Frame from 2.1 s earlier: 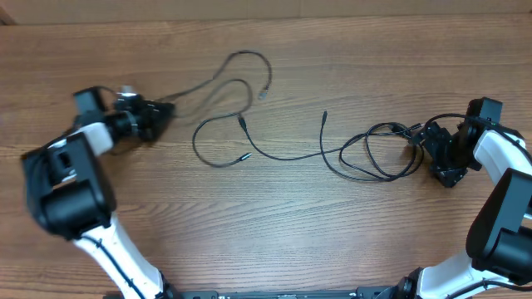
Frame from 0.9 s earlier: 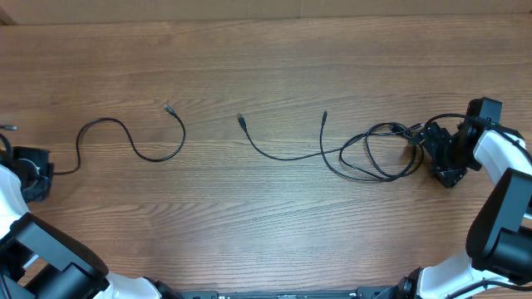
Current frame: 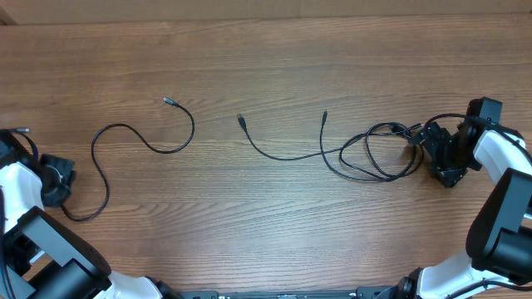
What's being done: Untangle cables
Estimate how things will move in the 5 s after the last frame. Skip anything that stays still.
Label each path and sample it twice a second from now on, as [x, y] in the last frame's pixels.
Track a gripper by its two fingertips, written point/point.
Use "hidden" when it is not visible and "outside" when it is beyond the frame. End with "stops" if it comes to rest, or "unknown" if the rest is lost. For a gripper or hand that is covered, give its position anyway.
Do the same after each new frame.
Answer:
robot's left gripper: [70, 186]/[71, 181] [11, 167]/[26, 141] [15, 153]/[27, 141] outside/[7, 120] [18, 134]/[25, 127] [74, 106]/[79, 101] [157, 77]/[166, 72] [137, 71]/[153, 63] [70, 71]/[70, 71] [36, 110]/[51, 93] [37, 112]/[49, 94]

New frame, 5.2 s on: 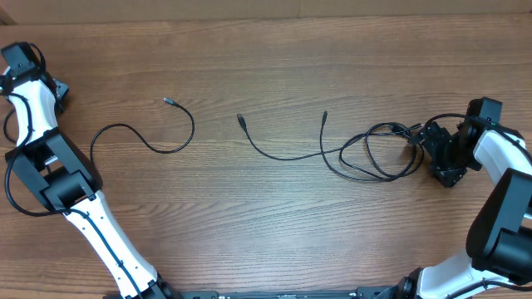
black cable with silver plug: [90, 155] [90, 155] [90, 155] [108, 158] [112, 159] [112, 159] [113, 158] [115, 157] [115, 157] [113, 157] [105, 157]
robot's left gripper: [43, 114]/[55, 97] [48, 113]/[50, 109] [73, 117]/[73, 117] [126, 121]/[127, 120] [149, 144]/[153, 142] [154, 126]/[167, 118] [164, 126]/[178, 118] [177, 117]/[188, 110] [172, 100]/[184, 93] [181, 110]/[189, 104] [161, 101]/[161, 101]

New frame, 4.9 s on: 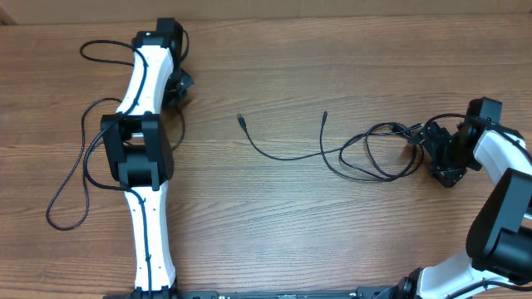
black cable with silver plug: [108, 157] [94, 157] [81, 158] [72, 158] stops
robot's left gripper: [170, 103]/[170, 103] [124, 101]/[125, 101] [87, 100]/[102, 86] [140, 94]/[140, 94] [205, 94]/[205, 94] [244, 102]/[244, 102] [256, 123]/[256, 123] [242, 148]/[242, 148] [261, 142]/[261, 142] [254, 139]/[254, 139] [241, 147]/[242, 147]
robot's right gripper: [410, 144]/[432, 174] [410, 144]/[432, 173] [410, 144]/[432, 174] [410, 144]/[432, 173] [410, 144]/[432, 174] [410, 144]/[432, 173] [410, 140]/[432, 169] [394, 137]/[411, 168] [382, 158]/[382, 158] [350, 157]/[351, 157] [304, 157]/[314, 164]

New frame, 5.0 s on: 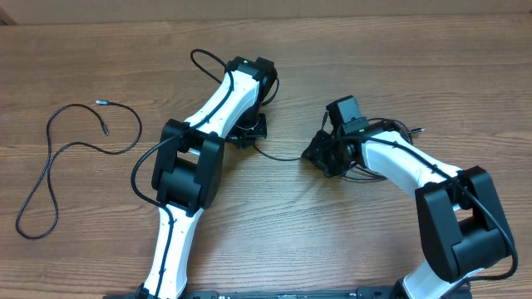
black USB cable: [343, 148] [344, 147] [344, 146] [321, 147] [288, 152] [275, 156] stops
black cable with slim plug: [369, 150] [369, 150] [369, 150] [344, 150] [308, 156] [292, 160] stops
robot's left gripper: [241, 147]/[242, 147] [248, 128]/[253, 127] [250, 125]/[253, 125] [241, 120]/[261, 121] [236, 120]/[266, 121] [229, 125]/[261, 128] [264, 128]/[286, 130] [298, 141]/[311, 144] [312, 141]/[312, 141] [302, 145]/[304, 146] [268, 145]/[278, 147]
robot's right gripper: [305, 157]/[315, 164] [338, 151]/[341, 154] [393, 157]/[402, 165] [372, 172]/[372, 172] [317, 183]/[317, 183] [310, 158]/[319, 163] [350, 143]/[372, 157] [401, 137]/[426, 164] [416, 138]/[442, 169] stops

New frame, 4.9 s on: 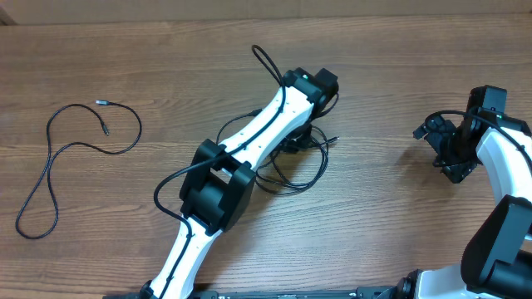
black cable with slim plug: [292, 160] [292, 161] [292, 163] [292, 164] [294, 164] [295, 164] [294, 158] [293, 151] stops
robot's left gripper: [272, 145]/[282, 148] [264, 152]/[270, 154] [267, 146]/[280, 149] [274, 143]/[280, 144] [277, 141]/[281, 141] [279, 146]/[279, 146] [278, 114]/[278, 114] [254, 92]/[265, 92] [254, 105]/[277, 111] [257, 126]/[275, 129] [261, 133]/[275, 134]
robot's right gripper: [416, 138]/[442, 169] [416, 138]/[442, 169] [416, 138]/[442, 169] [416, 138]/[442, 169] [416, 138]/[442, 168] [416, 138]/[442, 169] [401, 133]/[422, 165] [385, 125]/[397, 159] [388, 131]/[404, 164] stops

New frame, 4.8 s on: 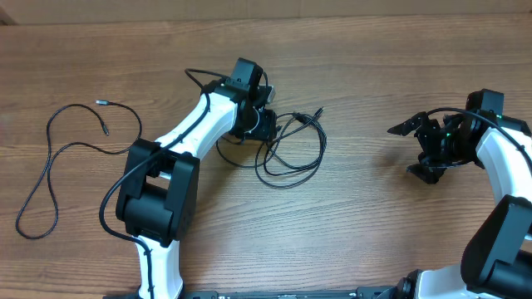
black USB cable: [273, 145] [273, 145] [274, 144] [277, 139] [278, 130] [277, 130] [268, 126] [266, 129] stops
black cable with slim plug: [293, 149] [293, 149] [295, 148] [298, 140] [298, 124] [296, 124] [281, 116] [280, 119] [278, 123] [279, 124] [284, 123]
robot's left gripper: [259, 133]/[275, 134] [262, 136]/[273, 137] [273, 136]/[274, 136] [301, 111]/[301, 111] [290, 91]/[290, 91] [285, 90]/[285, 90] [254, 81]/[254, 81] [253, 84]/[253, 84] stops
robot's right gripper: [390, 134]/[407, 167] [390, 134]/[407, 167] [391, 138]/[409, 171] [386, 146]/[397, 164] [339, 137]/[355, 152] [320, 128]/[328, 133] [358, 136]/[369, 142] [319, 130]/[332, 137] [301, 140]/[313, 144] [290, 143]/[305, 146] [297, 135]/[307, 137]

